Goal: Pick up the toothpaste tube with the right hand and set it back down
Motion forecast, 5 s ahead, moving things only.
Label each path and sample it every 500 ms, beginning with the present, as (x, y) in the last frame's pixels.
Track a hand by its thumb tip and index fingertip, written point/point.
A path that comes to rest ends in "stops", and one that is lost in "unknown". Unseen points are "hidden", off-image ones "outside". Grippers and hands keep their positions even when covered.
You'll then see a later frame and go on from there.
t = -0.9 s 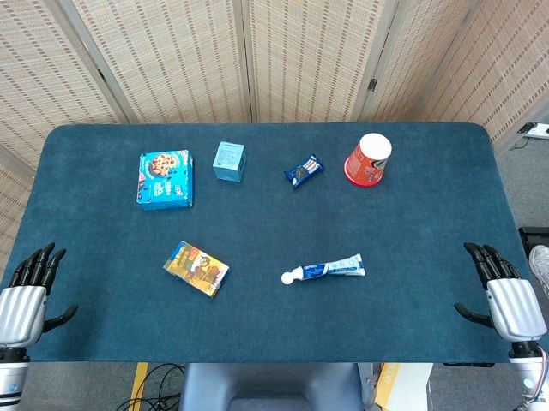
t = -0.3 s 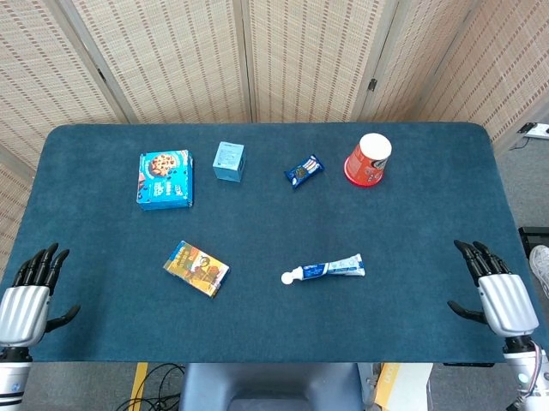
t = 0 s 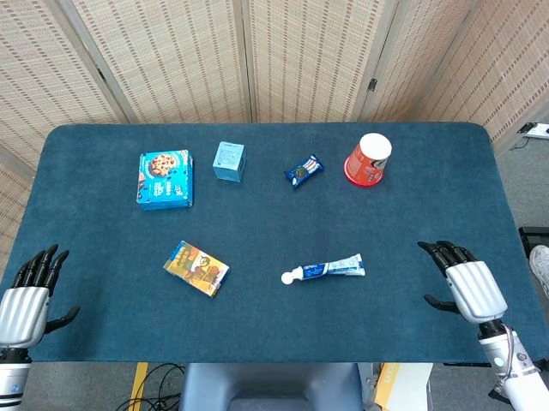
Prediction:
blue and white toothpaste tube: (327, 269) (327, 269) (327, 269) (327, 269) (322, 267) (310, 264) (283, 257) (264, 258) (261, 263) stops
left robot hand: (80, 307)/(69, 251) (72, 310)/(60, 253) (70, 311)/(57, 255) (71, 312)/(58, 255) (73, 309)/(61, 253) (97, 293)/(91, 237) (162, 269)/(165, 213) (207, 263)/(214, 207) (224, 262)/(233, 206) (228, 263)/(235, 205) (224, 264)/(221, 195)
right robot hand: (425, 296)/(418, 243) (364, 291)/(347, 253) (339, 283)/(323, 251) (326, 277)/(311, 253) (321, 276)/(310, 256) (311, 272)/(303, 252) (284, 266)/(280, 245) (266, 267)/(263, 246) (262, 271)/(259, 251) stops

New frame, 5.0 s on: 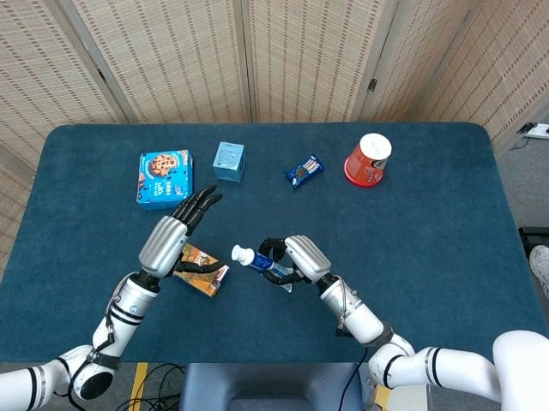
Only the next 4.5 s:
blue and white toothpaste tube: (264, 265) (245, 266) (235, 273) (233, 273) (231, 275) (237, 274) (262, 266) (296, 250) (287, 255) (287, 255)
left robot hand: (224, 264)/(221, 195) (212, 254)/(228, 197) (234, 274)/(250, 212) (242, 278)/(255, 220) (244, 279)/(255, 222) (243, 276)/(252, 220) (219, 257)/(224, 203) (190, 244)/(189, 195) (164, 238)/(155, 188) (100, 248)/(80, 187)
right robot hand: (263, 271)/(260, 252) (245, 273)/(243, 253) (232, 280)/(229, 259) (233, 283)/(226, 258) (233, 284)/(225, 258) (238, 283)/(230, 257) (260, 271)/(255, 250) (293, 257)/(284, 235) (304, 256)/(284, 206) (401, 243)/(394, 214)

